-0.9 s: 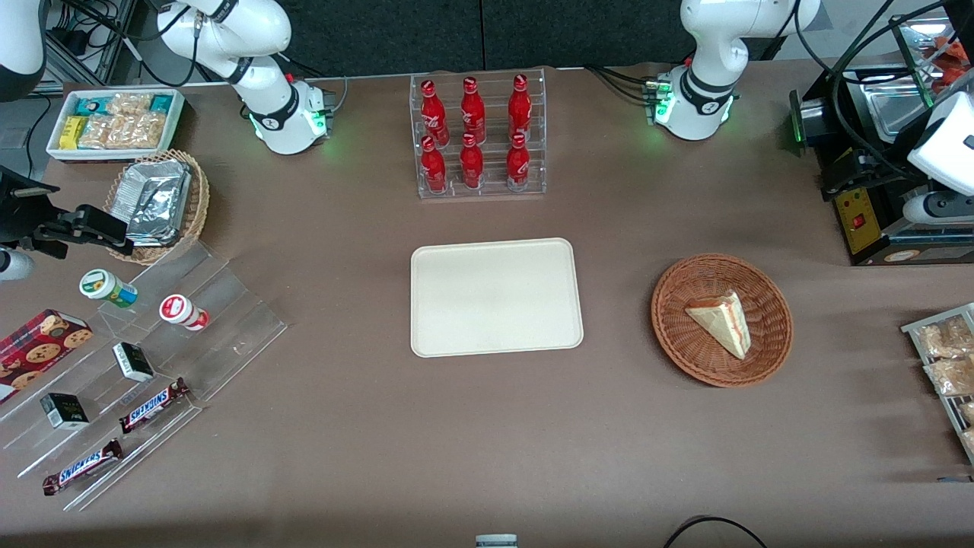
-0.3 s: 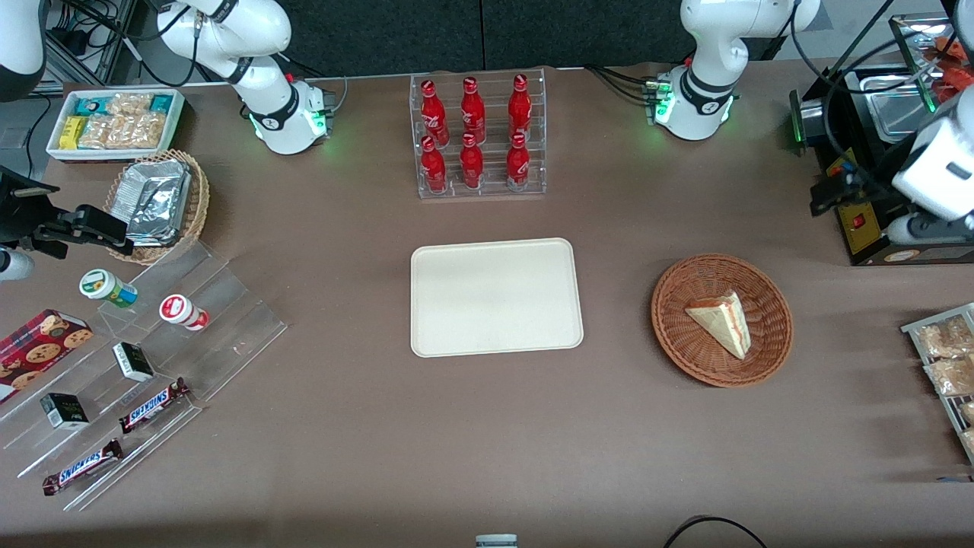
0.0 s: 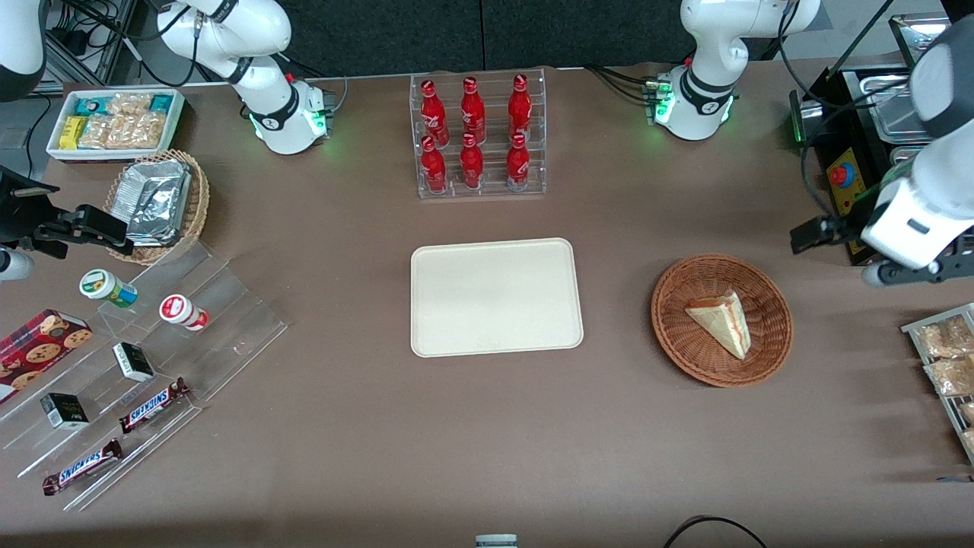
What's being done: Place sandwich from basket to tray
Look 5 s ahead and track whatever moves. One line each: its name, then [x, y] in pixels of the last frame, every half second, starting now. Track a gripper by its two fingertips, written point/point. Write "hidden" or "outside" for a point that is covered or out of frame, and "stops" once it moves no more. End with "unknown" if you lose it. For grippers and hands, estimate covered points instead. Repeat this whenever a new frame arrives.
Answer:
gripper: [797, 248]/[855, 240] [770, 285]/[816, 266] [759, 304]/[793, 277] [748, 309]/[774, 278] [735, 316]/[758, 285] [728, 317]/[750, 287] [720, 319]/[743, 289] [713, 319]/[736, 290] [712, 320]/[731, 297] [720, 312]/[727, 303] [715, 294]/[720, 289]

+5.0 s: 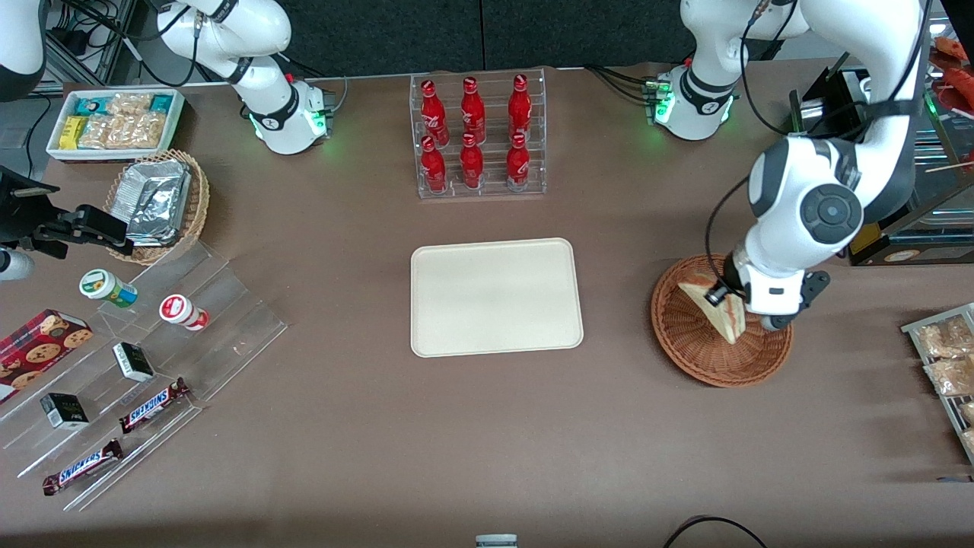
triangular sandwich: [718, 306] [635, 299] [568, 299] [513, 306] [494, 306] stops
gripper: [715, 294]/[720, 289] [635, 269]/[642, 265] [547, 279]/[554, 276] [503, 286]/[510, 285] [491, 284]/[497, 284] [493, 287]/[500, 286] [487, 287]/[504, 284] [479, 282]/[521, 273] [528, 278]/[573, 260] [621, 282]/[670, 258] [757, 261]/[814, 243]

